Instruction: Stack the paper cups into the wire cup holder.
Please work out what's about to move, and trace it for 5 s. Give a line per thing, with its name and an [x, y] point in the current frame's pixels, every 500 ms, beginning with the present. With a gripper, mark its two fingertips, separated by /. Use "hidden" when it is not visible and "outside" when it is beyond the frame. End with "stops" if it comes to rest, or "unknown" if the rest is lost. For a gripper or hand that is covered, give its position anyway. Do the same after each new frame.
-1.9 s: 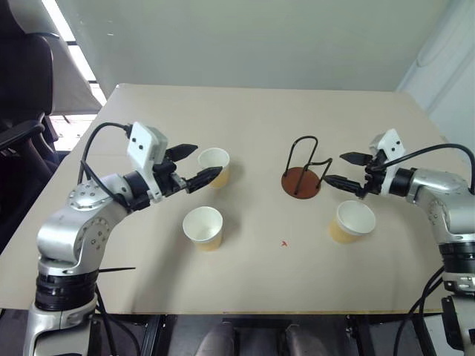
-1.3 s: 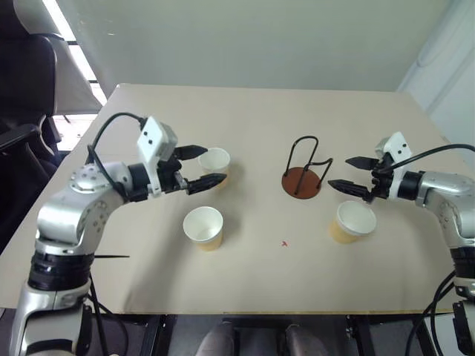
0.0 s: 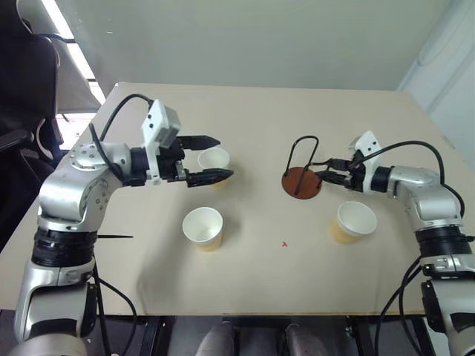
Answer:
wire cup holder with brown base: [304, 173] [304, 177] [295, 194] [288, 214] [284, 225] stops
left gripper: [220, 142]/[234, 172] [220, 150]/[231, 180] [221, 173]/[227, 208] [230, 192]/[230, 231] [231, 192]/[231, 231] [232, 194]/[232, 232] [220, 190]/[220, 231] [209, 187]/[209, 229] [203, 208]/[200, 251] [208, 217]/[204, 259] [209, 233]/[206, 257]
right gripper: [324, 162]/[315, 174] [321, 168]/[319, 172] [313, 184]/[312, 189] [306, 202]/[305, 208] [299, 213]/[299, 218] [305, 207]/[303, 237] [318, 189]/[312, 224] [331, 172]/[322, 211] [325, 166]/[320, 208] [325, 168]/[319, 209] [320, 174]/[318, 218]

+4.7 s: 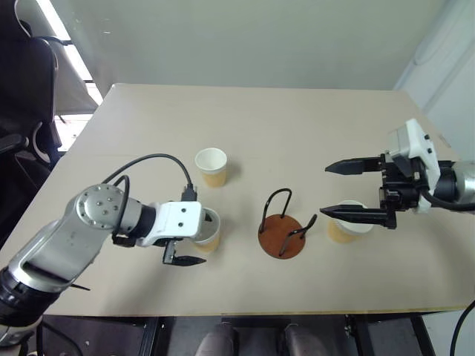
yellow and white paper cup: [202, 229] [201, 230] [201, 222] [209, 181] [236, 171] [263, 167] [291, 180] [296, 208] [295, 225] stops
left gripper: [212, 220]/[206, 261] [208, 238]/[206, 254] [205, 232]/[208, 240] [207, 185]/[217, 199] [232, 173]/[243, 191] [258, 167]/[267, 186] [285, 180]/[291, 199] [298, 198]/[293, 217] [311, 176]/[294, 210] [297, 159]/[283, 202] [267, 162]/[259, 204]
right gripper: [325, 169]/[319, 210] [318, 177]/[318, 222] [317, 181]/[320, 230] [327, 187]/[332, 237] [339, 172]/[340, 225] [351, 160]/[347, 216] [360, 157]/[353, 212] [362, 156]/[353, 211] [365, 160]/[354, 210] [364, 177]/[354, 221] [359, 201]/[353, 241]

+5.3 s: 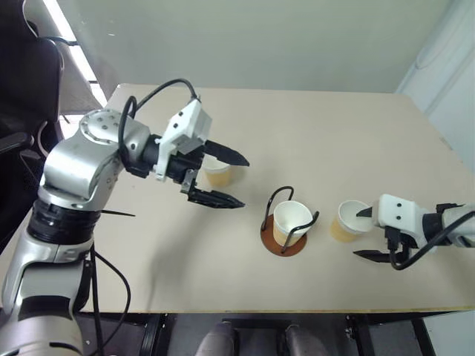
yellow and white paper cup: [354, 221] [360, 212] [350, 180] [321, 177] [305, 198] [293, 218] [294, 219] stops
left gripper: [249, 165]/[245, 205] [242, 170]/[237, 209] [236, 171]/[232, 210] [237, 172]/[233, 211] [237, 172]/[233, 211] [237, 172]/[234, 211] [231, 166]/[227, 203] [224, 161]/[219, 196] [219, 157]/[213, 190] [219, 172]/[219, 186] [221, 168]/[226, 178]
right gripper: [355, 215]/[353, 252] [358, 218]/[352, 230] [354, 185]/[343, 196] [326, 182]/[318, 195] [311, 195]/[312, 213] [296, 199]/[304, 234] [302, 179]/[305, 219] [307, 160]/[305, 204] [312, 143]/[306, 192] [315, 140]/[307, 188] [325, 145]/[318, 193]

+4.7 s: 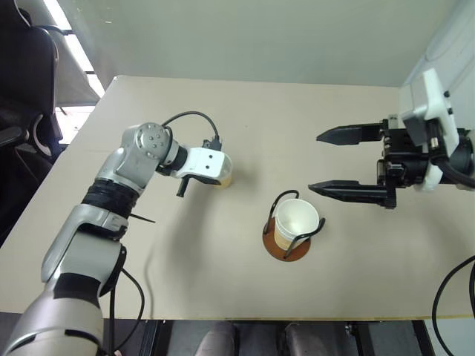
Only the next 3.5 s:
yellow and white paper cup: [217, 169] [226, 157] [254, 149] [286, 157] [307, 177] [307, 190] [304, 203] [301, 213]
left gripper: [220, 177]/[221, 184] [226, 162]/[232, 174] [250, 154]/[257, 170] [279, 160]/[285, 179] [301, 179]/[305, 197] [307, 187]/[301, 209] [312, 194]/[294, 221] [324, 188]/[294, 225]
right gripper: [316, 139]/[308, 186] [331, 152]/[327, 201] [346, 169]/[349, 224] [352, 157]/[355, 217] [379, 138]/[376, 204] [394, 129]/[387, 196] [406, 121]/[397, 189] [412, 114]/[402, 182]

